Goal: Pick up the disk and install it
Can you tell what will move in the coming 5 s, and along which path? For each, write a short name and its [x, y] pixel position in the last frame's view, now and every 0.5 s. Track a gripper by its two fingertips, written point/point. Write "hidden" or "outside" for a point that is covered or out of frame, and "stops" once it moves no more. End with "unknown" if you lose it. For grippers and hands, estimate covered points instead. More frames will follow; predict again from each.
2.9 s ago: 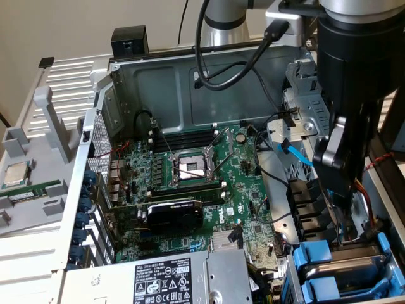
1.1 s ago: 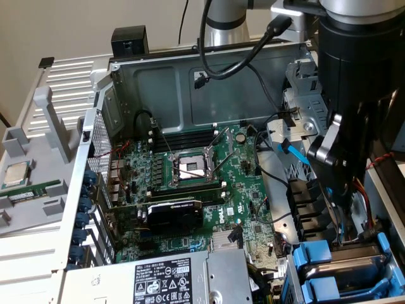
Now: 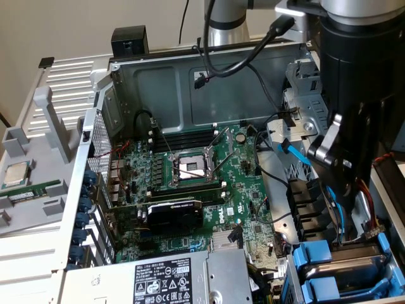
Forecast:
black two-finger gripper: [347, 209]/[352, 203] [348, 210]/[354, 204] [349, 211]/[355, 205] [350, 210]/[355, 204] [350, 209]/[355, 203] [349, 207]/[354, 201] [348, 205]/[354, 199] [347, 203]/[354, 198] [347, 202]/[353, 196] stops

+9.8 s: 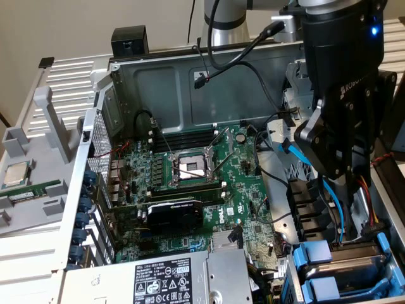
black two-finger gripper: [346, 205]/[353, 199] [347, 205]/[354, 200] [347, 207]/[354, 201] [347, 208]/[354, 203] [347, 208]/[354, 203] [347, 208]/[354, 203] [347, 208]/[354, 203] [349, 205]/[360, 194] [350, 201]/[365, 185] [351, 197]/[370, 177] [352, 193]/[375, 168]

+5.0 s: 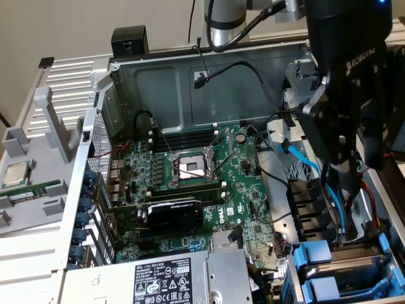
black two-finger gripper: [352, 193]/[375, 168] [354, 180]/[378, 154] [357, 166]/[381, 141] [359, 153]/[384, 127] [365, 140]/[391, 114] [368, 135]/[394, 108] [368, 134]/[395, 107] [368, 133]/[394, 106] [367, 130]/[392, 103] [365, 127]/[390, 99] [364, 124]/[388, 96]

